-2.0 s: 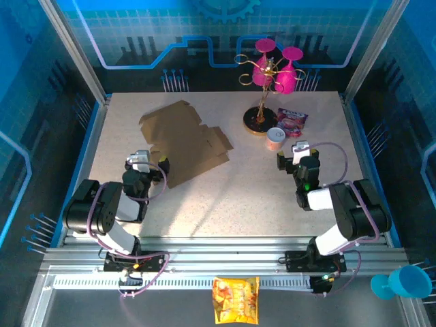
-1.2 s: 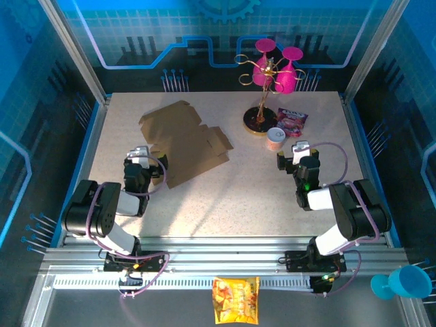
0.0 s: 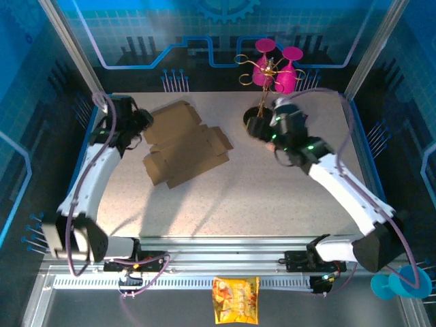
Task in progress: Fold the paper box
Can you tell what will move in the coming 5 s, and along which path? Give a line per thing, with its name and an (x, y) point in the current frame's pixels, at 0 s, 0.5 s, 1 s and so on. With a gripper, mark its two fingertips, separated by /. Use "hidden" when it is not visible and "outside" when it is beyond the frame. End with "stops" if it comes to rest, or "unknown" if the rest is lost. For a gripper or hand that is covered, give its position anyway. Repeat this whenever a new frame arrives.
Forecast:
brown cardboard box: (183, 146) (183, 146) (183, 146) (183, 145) (184, 145) (183, 143) (181, 140) (181, 139) (185, 138) (190, 136) (195, 138)
robot's left gripper: (141, 123)/(147, 118) (159, 162)/(161, 159) (160, 173)/(162, 171) (160, 172)/(162, 170) (157, 167)/(159, 165) (157, 170)/(159, 168) (153, 162)/(162, 151) (163, 183)/(164, 161) (161, 180)/(159, 170) (151, 144)/(151, 144) (152, 139)/(152, 138)
robot's right gripper: (253, 123)/(268, 125) (225, 149)/(234, 156) (222, 143)/(227, 150) (224, 142)/(228, 150) (228, 145)/(232, 154) (225, 143)/(226, 146) (226, 139)/(226, 139) (226, 138)/(226, 138) (229, 142)/(229, 143) (240, 113)/(247, 119) (225, 131)/(232, 143)

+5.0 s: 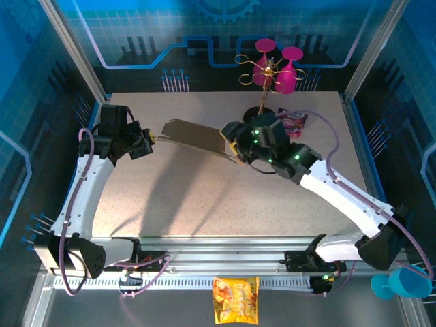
brown cardboard box: (195, 138) (194, 134) (194, 132) (195, 130) (195, 130) (197, 129) (201, 131) (206, 142) (210, 153) stops
robot's left gripper: (152, 139)/(152, 138) (153, 133)/(153, 132) (154, 135)/(154, 134) (161, 136)/(161, 136) (147, 145)/(140, 120) (109, 130)/(109, 105) (134, 121)/(137, 105) (160, 127)/(164, 114) (171, 139)/(176, 128) (183, 141)/(188, 132) (184, 145)/(184, 145)
robot's right gripper: (224, 131)/(231, 143) (206, 143)/(209, 159) (203, 134)/(204, 141) (210, 126)/(210, 130) (213, 120)/(213, 121) (210, 94)/(210, 95) (201, 120)/(201, 120) (209, 130)/(209, 131) (211, 131)/(212, 132) (212, 130)/(212, 131) (212, 131)/(214, 141)

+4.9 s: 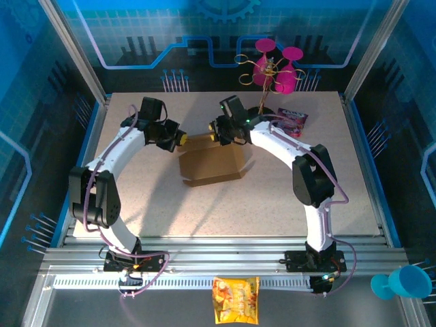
brown cardboard box: (210, 156) (202, 150) (201, 149) (200, 149) (205, 153) (213, 159) (219, 164) (223, 164) (226, 165) (229, 165) (232, 162)
robot's left gripper: (185, 139)/(185, 139) (179, 149)/(179, 149) (177, 146)/(177, 146) (177, 145)/(177, 145) (177, 145)/(177, 144) (177, 144)/(177, 142) (146, 141)/(151, 121) (156, 163)/(159, 158) (177, 176)/(183, 169) (187, 174)/(198, 166) (192, 170)/(203, 164)
robot's right gripper: (211, 130)/(212, 135) (209, 131)/(211, 143) (205, 136)/(208, 147) (201, 133)/(202, 138) (200, 134)/(201, 137) (201, 135)/(201, 135) (221, 134)/(221, 134) (220, 132)/(220, 132) (222, 130)/(222, 131) (227, 128)/(227, 128) (230, 126)/(230, 127)

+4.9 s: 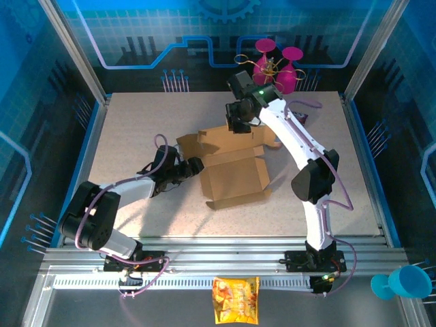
brown cardboard box: (231, 162) (234, 160) (233, 154) (232, 148) (231, 144) (230, 143) (229, 145) stops
robot's left gripper: (190, 172)/(202, 165) (199, 163)/(207, 159) (168, 153)/(173, 147) (183, 164)/(183, 155) (197, 155)/(196, 146) (198, 148)/(198, 137) (196, 146)/(200, 138) (190, 151)/(196, 146) (183, 159)/(184, 156) (189, 144)/(189, 144) (195, 143)/(195, 143)
robot's right gripper: (229, 127)/(229, 127) (234, 125)/(234, 126) (237, 117)/(237, 117) (238, 111)/(238, 112) (237, 111)/(237, 111) stops

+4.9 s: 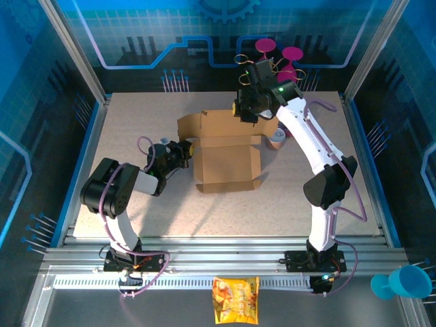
brown cardboard box: (228, 146) (228, 147) (230, 150) (228, 158) (223, 157) (222, 162) (222, 168) (221, 169) (218, 162) (216, 157) (216, 156)
robot's left gripper: (194, 143)/(194, 143) (197, 142)/(197, 142) (204, 148)/(204, 148) (202, 151)/(206, 145) (163, 131)/(170, 123) (165, 147)/(175, 143) (166, 154)/(175, 151) (170, 161)/(181, 159) (170, 160)/(176, 159) (177, 155)/(179, 155) (166, 144)/(180, 138)
robot's right gripper: (234, 112)/(234, 112) (233, 113)/(233, 113) (233, 117)/(233, 117) (234, 121)/(234, 121) (227, 123)/(227, 123) (222, 129)/(222, 130) (219, 136)/(219, 137) (216, 135)/(217, 135) (213, 129)/(213, 130) (210, 125)/(210, 125) (209, 127)/(209, 127)

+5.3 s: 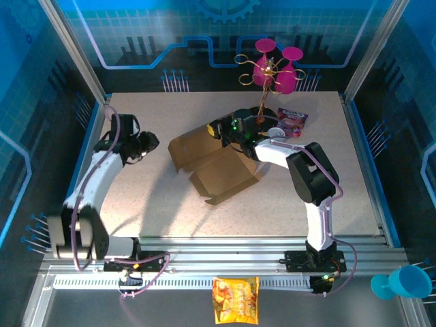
robot's left gripper: (150, 146)/(156, 142) (171, 156)/(177, 153) (178, 158)/(186, 156) (178, 157)/(189, 154) (182, 159)/(193, 156) (182, 158)/(190, 156) (185, 155)/(194, 153) (184, 151)/(192, 150) (184, 149)/(191, 148) stops

